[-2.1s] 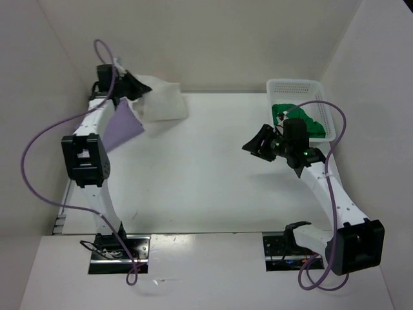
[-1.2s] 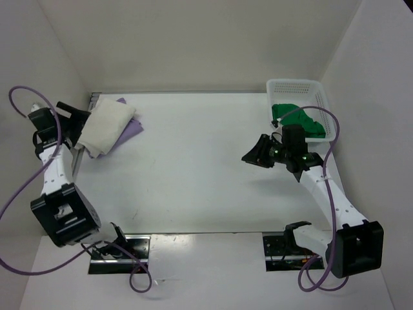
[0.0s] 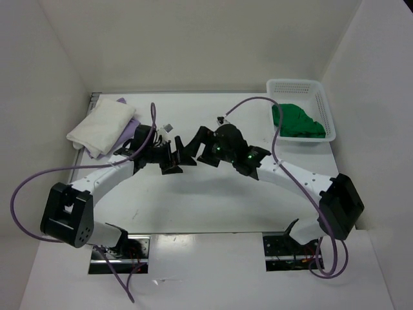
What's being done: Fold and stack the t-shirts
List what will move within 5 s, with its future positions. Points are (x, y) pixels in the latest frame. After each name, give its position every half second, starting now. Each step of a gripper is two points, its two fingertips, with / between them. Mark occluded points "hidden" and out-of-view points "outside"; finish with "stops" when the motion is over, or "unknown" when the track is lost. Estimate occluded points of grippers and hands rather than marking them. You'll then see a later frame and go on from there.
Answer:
green t-shirt: (296, 122) (296, 122) (296, 122) (296, 122) (301, 116) (285, 106) (245, 138) (204, 193) stops
robot's left gripper: (184, 171)/(197, 164) (192, 164)/(193, 164) (187, 164)/(191, 162) (181, 167)/(187, 166) (178, 162)/(185, 161) (154, 137)/(161, 130) (136, 122)/(143, 114) (162, 168)/(173, 165) (153, 166)/(162, 160) (128, 136)/(135, 126) (127, 147)/(134, 137)
robot's right gripper: (182, 152)/(196, 158) (253, 102)/(255, 103) (292, 115)/(303, 123) (299, 119)/(305, 124) (304, 115)/(304, 115) (301, 47)/(301, 47) (262, 80)/(263, 81) (228, 161)/(234, 163) (185, 210)/(192, 208) (157, 208)/(165, 204) (161, 209)/(168, 205)

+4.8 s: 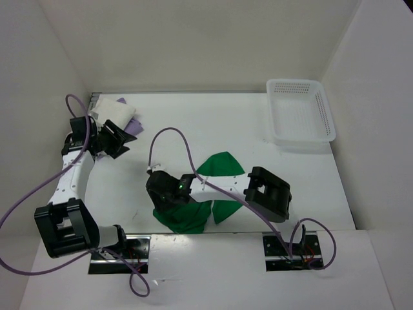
green t-shirt: (204, 193) (203, 193) (203, 193) (209, 188) (215, 182) (216, 177) (224, 170) (225, 167) (211, 152) (190, 139) (188, 155)
robot's left gripper: (129, 147)/(135, 138) (129, 154)/(136, 145) (146, 169)/(155, 162) (155, 183)/(165, 178) (170, 195)/(182, 192) (173, 204)/(185, 202) (176, 205)/(186, 203) (181, 202)/(185, 201) (184, 161)/(184, 161) (100, 76)/(100, 76) (62, 15)/(62, 15)
robot's right gripper: (157, 209)/(166, 205) (167, 205)/(167, 205) (170, 189)/(170, 189) (240, 129)/(240, 129) (243, 131)/(243, 131) (251, 119)/(251, 119) (256, 114)/(256, 114) (260, 113)/(260, 113) (260, 112)/(260, 112) (260, 83)/(260, 83) (243, 89)/(243, 89)

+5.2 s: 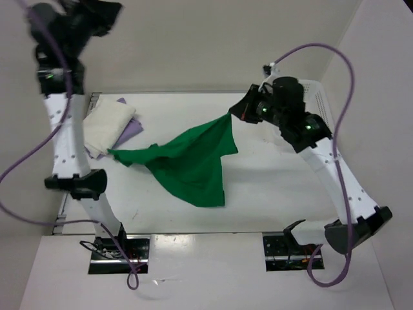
green t-shirt: (187, 161) (191, 165) (194, 169) (194, 169) (194, 169) (165, 159) (155, 133) (175, 151) (183, 157) (184, 157) (203, 146)
robot's left gripper: (121, 5)/(122, 4) (182, 142)/(192, 140) (140, 167)/(148, 156) (145, 170)/(151, 159) (150, 170)/(152, 168) (127, 124)/(127, 124) (141, 21)/(141, 21) (217, 125)/(235, 124) (130, 146)/(144, 136) (153, 160)/(161, 155) (193, 135)/(203, 131)
robot's right gripper: (230, 109)/(230, 109) (260, 134)/(260, 134) (254, 142)/(254, 142) (252, 142)/(252, 142) (253, 142)/(253, 142) (225, 157)/(225, 157) (216, 128)/(216, 128) (232, 150)/(232, 150) (256, 153)/(256, 153) (264, 158)/(264, 158) (263, 167)/(263, 167)

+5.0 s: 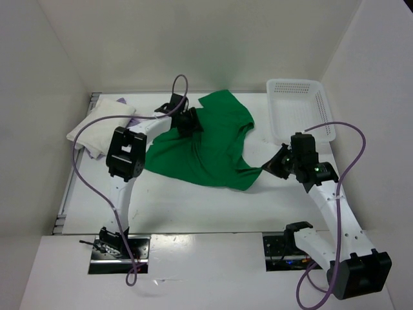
green t-shirt: (204, 145) (204, 145) (204, 145) (203, 146) (202, 146) (201, 154) (200, 162) (199, 141) (213, 97) (190, 98) (171, 102)
robot's left gripper: (193, 135)/(203, 131) (133, 145)/(133, 145) (134, 177)/(142, 166) (139, 169)/(141, 165) (136, 166)/(136, 166) (121, 144)/(121, 144) (134, 191)/(134, 191) (125, 110)/(125, 110) (85, 54)/(85, 54) (115, 70)/(115, 70) (88, 37)/(88, 37)
robot's right gripper: (263, 167)/(263, 167) (259, 169)/(259, 169) (258, 169)/(258, 169) (257, 171)/(257, 171) (259, 175)/(259, 175) (282, 144)/(282, 144) (275, 188)/(275, 188) (270, 118)/(270, 118) (363, 59)/(363, 59) (244, 40)/(244, 40) (252, 15)/(252, 15)

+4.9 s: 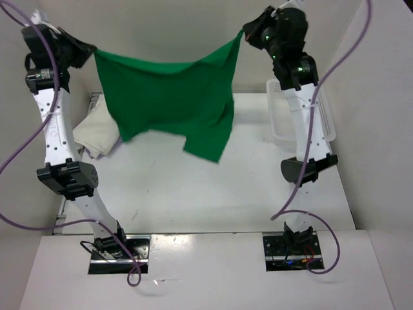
green t-shirt: (170, 99) (180, 116) (191, 133) (200, 147) (200, 145) (201, 139) stops
robot's left gripper: (94, 46)/(94, 46) (96, 67)/(96, 67) (122, 151)/(122, 151) (124, 166)/(124, 166) (126, 165)/(126, 165) (126, 159)/(126, 159) (127, 153)/(129, 151) (118, 152)/(127, 142) (134, 174)/(137, 169) (138, 170)/(139, 168) (138, 168)/(138, 168)
robot's right gripper: (244, 25)/(244, 25) (269, 60)/(269, 60) (263, 162)/(263, 162) (269, 182)/(269, 182) (264, 162)/(264, 162) (260, 128)/(260, 128) (256, 121)/(256, 121) (261, 119)/(261, 119) (266, 158)/(268, 160) (264, 165)/(268, 169) (268, 163)/(268, 163)

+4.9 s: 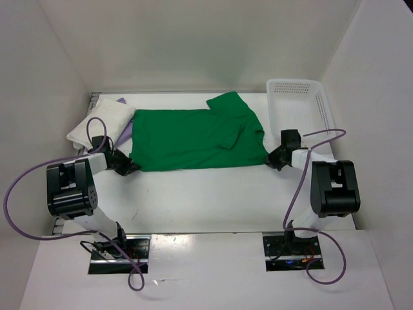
green t-shirt: (200, 136) (203, 145) (204, 151) (205, 153) (205, 154) (205, 154) (205, 154) (205, 154) (206, 154) (207, 157) (208, 164)
robot's left gripper: (139, 168)/(139, 168) (134, 177)/(134, 177) (124, 186)/(137, 170) (155, 160)/(159, 157) (160, 173)/(165, 171) (159, 176)/(164, 173) (160, 176)/(164, 173) (158, 176)/(163, 172) (159, 181)/(165, 176) (161, 192)/(169, 185) (154, 176)/(160, 171)
robot's right gripper: (267, 162)/(267, 163) (276, 173)/(276, 173) (277, 178)/(282, 187) (242, 169)/(244, 171) (232, 167)/(237, 171) (236, 166)/(237, 167) (230, 148)/(230, 149) (227, 141)/(229, 142) (232, 179)/(232, 179) (235, 190)/(235, 190) (235, 174)/(238, 175)

